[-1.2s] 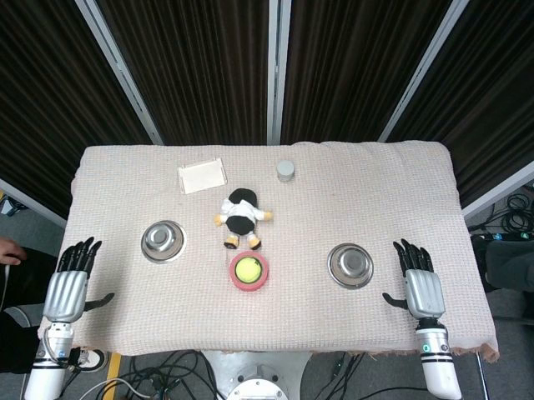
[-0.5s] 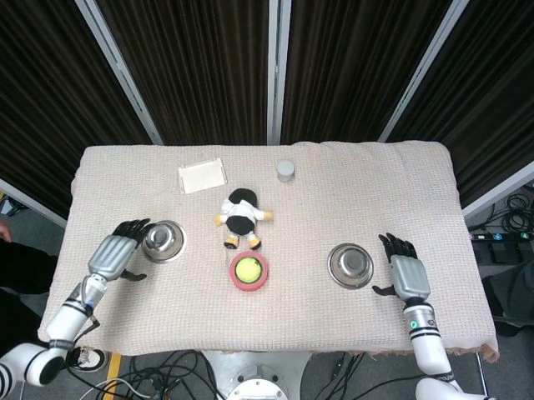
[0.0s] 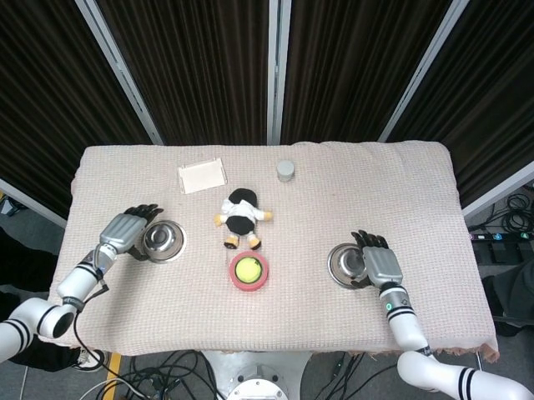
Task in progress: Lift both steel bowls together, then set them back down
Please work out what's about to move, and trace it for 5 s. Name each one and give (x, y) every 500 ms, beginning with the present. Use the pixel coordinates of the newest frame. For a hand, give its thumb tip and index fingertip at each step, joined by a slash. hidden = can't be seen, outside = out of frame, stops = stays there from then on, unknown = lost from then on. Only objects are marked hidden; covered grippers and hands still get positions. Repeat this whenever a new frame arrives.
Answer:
steel bowl: (164, 242) (164, 242) (163, 242) (161, 225) (168, 206) (204, 212) (237, 213) (232, 203) (198, 204) (143, 221) (148, 238)
steel bowl: (350, 266) (350, 264) (349, 262) (349, 250) (344, 227) (307, 208) (257, 211) (252, 205) (287, 210) (352, 261) (358, 273)
left robot hand: (149, 258)/(163, 210) (154, 260)/(167, 215) (159, 259)/(171, 220) (160, 244)/(166, 205) (172, 230)/(167, 184) (209, 238)/(205, 188) (241, 239)/(238, 188) (236, 227)/(229, 179) (201, 226)/(193, 180) (141, 241)/(145, 201) (145, 254)/(154, 218)
right robot hand: (352, 283)/(352, 233) (349, 283)/(348, 237) (348, 279)/(346, 239) (345, 269)/(346, 230) (334, 249)/(342, 205) (295, 232)/(305, 183) (253, 236)/(254, 185) (246, 230)/(248, 181) (278, 235)/(286, 186) (343, 282)/(353, 238) (351, 294)/(356, 252)
human hand: outside outside (12, 299)/(17, 308) outside outside (1, 237)/(5, 240) outside outside (1, 252)/(3, 257) outside outside

